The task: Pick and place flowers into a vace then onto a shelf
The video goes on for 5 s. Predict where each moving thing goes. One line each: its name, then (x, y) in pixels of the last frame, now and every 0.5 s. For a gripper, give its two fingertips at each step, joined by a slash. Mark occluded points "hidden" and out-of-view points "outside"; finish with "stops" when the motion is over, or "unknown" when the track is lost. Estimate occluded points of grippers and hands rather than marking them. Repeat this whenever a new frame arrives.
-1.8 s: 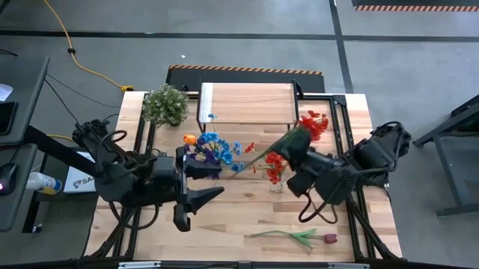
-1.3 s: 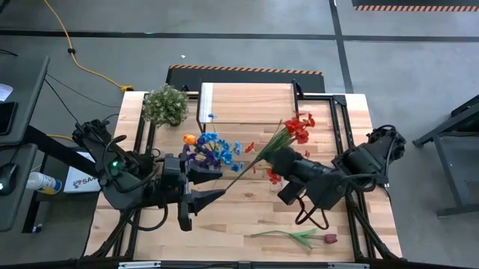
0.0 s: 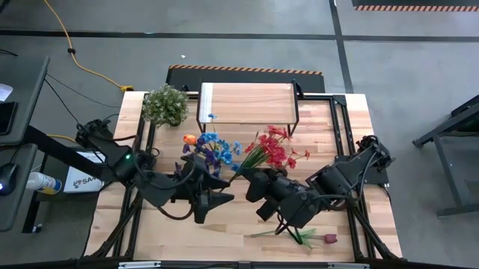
red flower bunch: (260, 154) (261, 160) (262, 163) (261, 162) (261, 160) (260, 160) (260, 160) (261, 153) (266, 145) (267, 129) (269, 126)
robot's left gripper: (230, 183)/(235, 196) (228, 182)/(233, 193) (224, 181)/(230, 191) (232, 182)/(239, 191) (232, 182)/(238, 190) (235, 185)/(236, 187) (236, 183)/(237, 185) (236, 178)/(237, 180) (240, 172)/(241, 174) (242, 158)/(242, 161) (243, 153)/(244, 156)
robot's right gripper: (240, 169)/(240, 169) (245, 175)/(245, 175) (244, 178)/(244, 178) (242, 178)/(242, 178) (241, 177)/(241, 177) (241, 177)/(241, 177) (242, 176)/(241, 176) (247, 181)/(244, 180) (264, 174)/(261, 171) (289, 145)/(290, 138) (311, 127)/(313, 117)

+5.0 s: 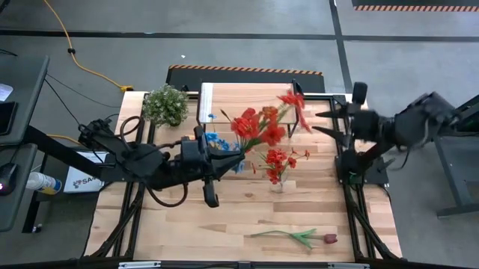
red flower bunch: (269, 126) (275, 127) (278, 128) (277, 126) (277, 123) (279, 119) (280, 120) (280, 122) (291, 108) (301, 104) (355, 97)
robot's left gripper: (243, 153)/(244, 156) (252, 152)/(253, 155) (252, 150)/(253, 153) (251, 146)/(252, 149) (252, 141)/(253, 144) (252, 138)/(253, 142) (255, 137)/(256, 141) (254, 136)/(256, 140) (255, 137)/(257, 145) (252, 134)/(258, 151) (248, 136)/(254, 154)
robot's right gripper: (311, 127)/(313, 117) (306, 140)/(303, 129) (280, 141)/(277, 130) (266, 143)/(262, 132) (258, 147)/(253, 137) (256, 147)/(251, 137) (253, 142)/(252, 139) (251, 136)/(251, 135) (256, 125)/(256, 125) (274, 119)/(274, 119) (313, 123)/(313, 123)

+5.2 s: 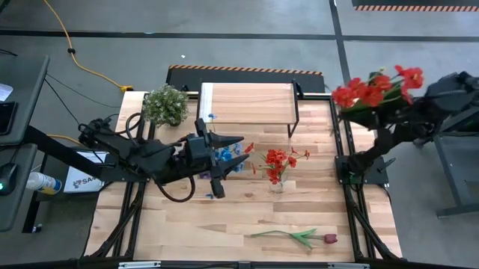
red flower bunch: (376, 94) (378, 97) (381, 99) (364, 118) (350, 137) (350, 146) (345, 154) (333, 162) (326, 165) (320, 168) (320, 169)
robot's left gripper: (244, 137)/(250, 154) (241, 138)/(248, 155) (241, 138)/(248, 155) (240, 135)/(247, 151) (238, 132)/(246, 149) (238, 132)/(246, 148) (236, 129)/(245, 145) stops
robot's right gripper: (334, 117)/(334, 117) (346, 116)/(346, 116) (347, 120)/(347, 120) (338, 136)/(338, 136) (324, 154)/(324, 154) (321, 164)/(321, 164) (312, 167)/(312, 167) (302, 166)/(302, 166) (296, 168)/(296, 168) (293, 170)/(293, 170) (293, 171)/(293, 171)

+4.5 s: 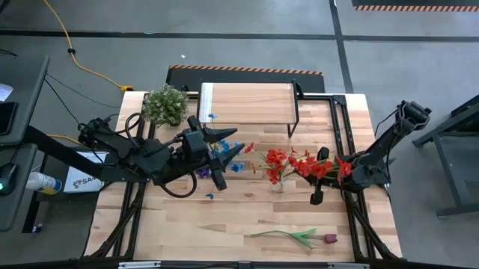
red flower bunch: (320, 168) (320, 169) (320, 170) (316, 172) (306, 178) (296, 183) stops
robot's right gripper: (293, 170)/(293, 170) (293, 171)/(293, 171) (292, 174)/(293, 172) (292, 179)/(292, 176) (291, 185)/(291, 176) (292, 191)/(291, 181) (296, 192)/(294, 182) (298, 195)/(296, 186) (297, 193)/(296, 183) (304, 189)/(302, 180) (313, 196)/(311, 187)

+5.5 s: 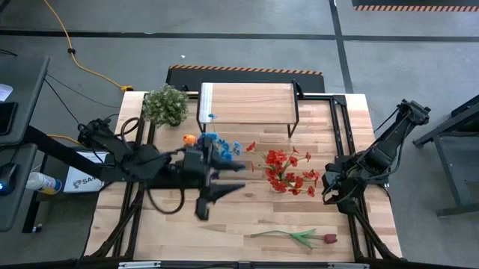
robot's left gripper: (245, 166)/(245, 185) (241, 217)/(238, 237) (248, 234)/(248, 252) (246, 231)/(247, 247) (246, 231)/(247, 248) (244, 241)/(244, 257) stops
robot's right gripper: (324, 204)/(322, 196) (325, 205)/(323, 197) (328, 215)/(324, 208) (332, 234)/(328, 227) (322, 244)/(319, 236) (318, 248)/(316, 239) (319, 246)/(317, 237) (320, 245)/(318, 237) (320, 244)/(318, 235) (320, 251)/(319, 242) (317, 247)/(316, 241)

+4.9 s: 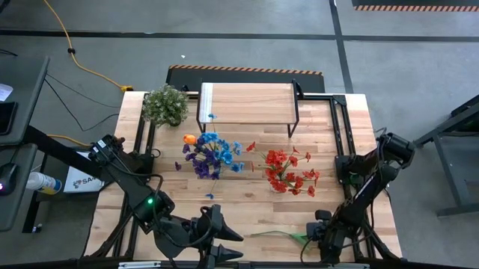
dark purple tulip: (300, 237) (301, 237) (307, 236) (315, 231) (319, 234) (285, 239) (271, 228) (260, 202) (257, 167) (254, 156) (249, 167)
robot's left gripper: (242, 240)/(242, 256) (242, 241)/(242, 258) (242, 241)/(242, 258) (241, 240)/(241, 257) (239, 237)/(238, 254) (233, 239)/(230, 257) (226, 247)/(222, 263) (214, 236)/(208, 252) (212, 206)/(207, 219) (224, 188)/(223, 198) (226, 176)/(229, 184)
robot's right gripper: (317, 248)/(316, 241) (318, 245)/(318, 245) (323, 243)/(323, 243) (336, 233)/(336, 233) (335, 233)/(335, 233) (307, 231)/(307, 231) (289, 218)/(289, 218) (278, 187)/(278, 187) (271, 149)/(271, 149) (264, 140)/(264, 140) (258, 148)/(258, 148)

